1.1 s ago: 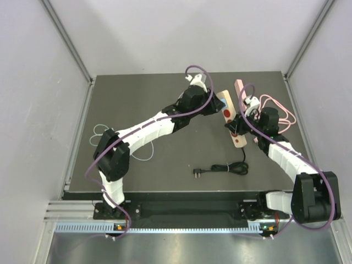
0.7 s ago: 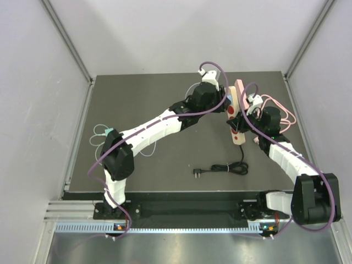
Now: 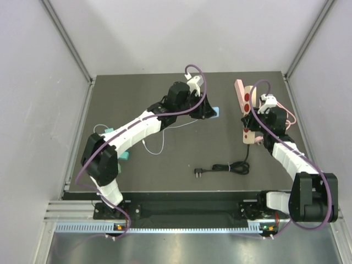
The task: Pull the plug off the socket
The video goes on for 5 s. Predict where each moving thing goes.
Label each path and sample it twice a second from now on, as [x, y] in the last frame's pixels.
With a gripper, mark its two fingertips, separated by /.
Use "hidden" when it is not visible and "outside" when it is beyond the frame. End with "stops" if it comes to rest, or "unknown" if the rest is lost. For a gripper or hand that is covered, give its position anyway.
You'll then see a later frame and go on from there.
cream power strip with red sockets: [249, 115] [249, 115] [248, 115] [248, 115] [247, 115] [245, 117] [239, 118] [229, 113] [224, 111] [226, 111] [227, 111]
light blue charger plug: [215, 112] [172, 99] hidden hidden [131, 128] stops
robot's left gripper: [211, 113]/[215, 113] [173, 101]/[178, 102] [125, 101]/[131, 100] [126, 127]/[131, 125] [128, 128]/[133, 126] [119, 123]/[132, 117] [115, 111]/[131, 106] [120, 126]/[136, 124] stops
robot's right gripper: [243, 119]/[248, 119] [243, 119]/[247, 119] [242, 119]/[246, 119] [241, 119]/[246, 119] [241, 119]/[245, 119] [240, 120]/[245, 120] [233, 125]/[237, 124] [224, 116]/[227, 115] [219, 116]/[222, 115] [220, 110]/[228, 108] [226, 102]/[236, 97]

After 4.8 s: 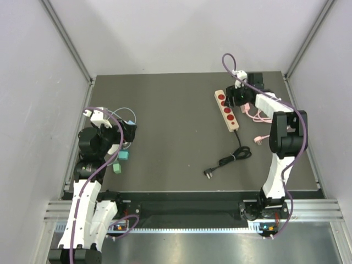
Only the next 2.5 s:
robot's left gripper: [119, 126]/[135, 125] [117, 126]/[134, 125] [110, 128]/[128, 125] stops
robot's right gripper: [224, 105]/[233, 101] [234, 103]/[250, 95] [268, 112]/[291, 108] [272, 125]/[295, 126] [281, 125]/[303, 131] [282, 125]/[304, 132]

